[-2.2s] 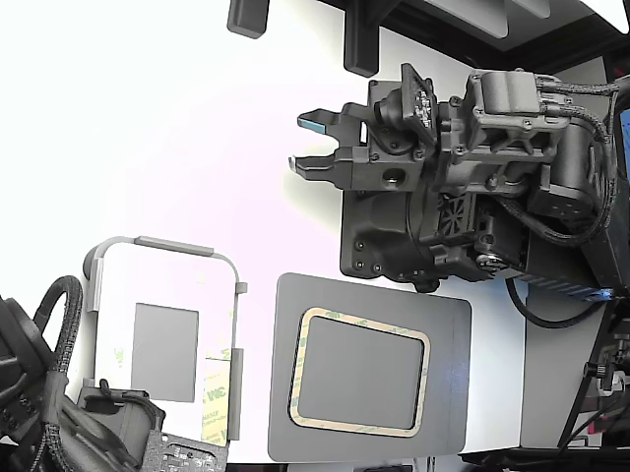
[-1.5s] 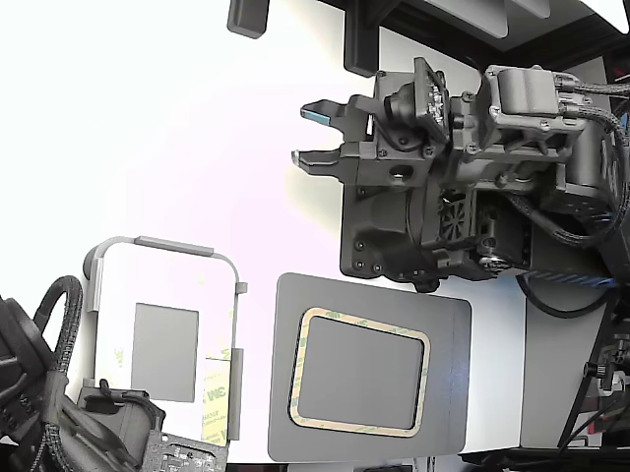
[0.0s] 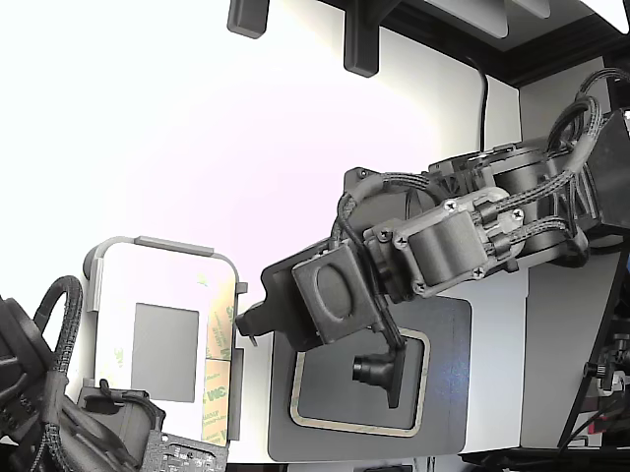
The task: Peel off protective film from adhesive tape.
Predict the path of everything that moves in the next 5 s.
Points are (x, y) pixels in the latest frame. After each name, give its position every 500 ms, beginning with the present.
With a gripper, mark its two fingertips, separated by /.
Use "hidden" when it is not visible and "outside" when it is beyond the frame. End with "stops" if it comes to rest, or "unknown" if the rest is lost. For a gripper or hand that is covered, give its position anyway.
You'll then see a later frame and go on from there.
right gripper: (237, 320)/(242, 331) (209, 352)/(213, 362) (194, 375)/(199, 385) (185, 392)/(191, 402) (179, 401)/(185, 410) (176, 406)/(182, 414) (176, 409)/(182, 417) stops

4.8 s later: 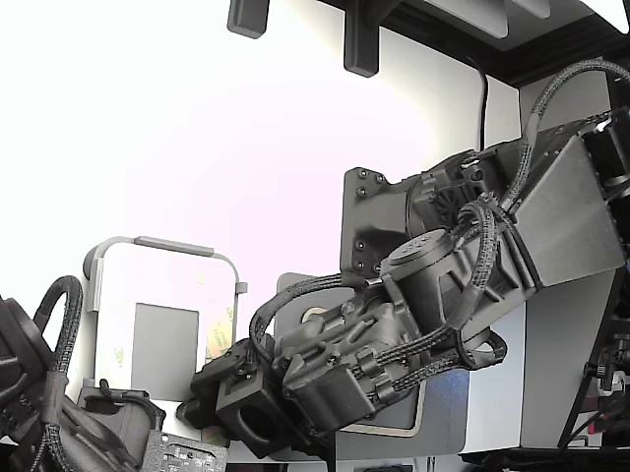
right gripper: (178, 410)/(183, 418) (180, 411)/(184, 418) (181, 411)/(185, 419) (182, 412)/(185, 419) (185, 416)/(187, 422) (185, 419)/(188, 424) (184, 425)/(187, 431) (185, 431)/(188, 436) (186, 433)/(189, 439) (187, 437)/(190, 442) (188, 438)/(191, 443)

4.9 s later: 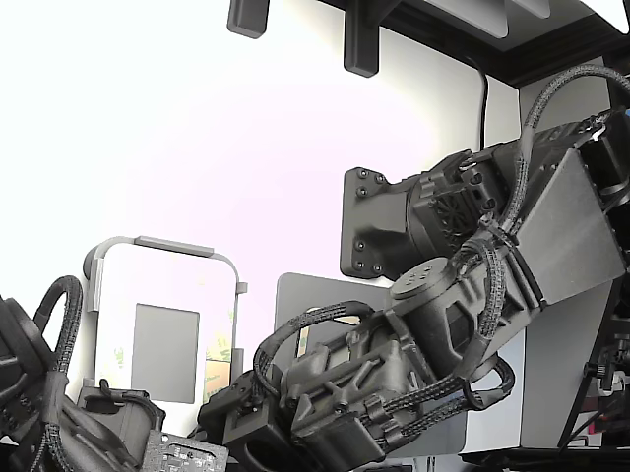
right gripper: (188, 439)/(191, 443) (188, 437)/(191, 442) (186, 432)/(189, 437) (188, 430)/(191, 435) (189, 428)/(192, 433) (190, 426)/(193, 430) (192, 423)/(195, 428) (190, 423)/(193, 428) (185, 418)/(188, 423) (183, 408)/(185, 417) (202, 362)/(195, 384)

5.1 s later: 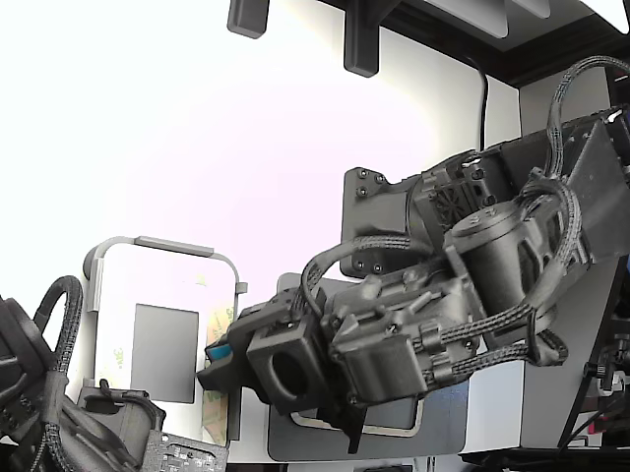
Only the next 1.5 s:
right gripper: (207, 351)/(198, 377) (255, 195)/(251, 240) (288, 109)/(285, 162) (296, 126)/(290, 169)

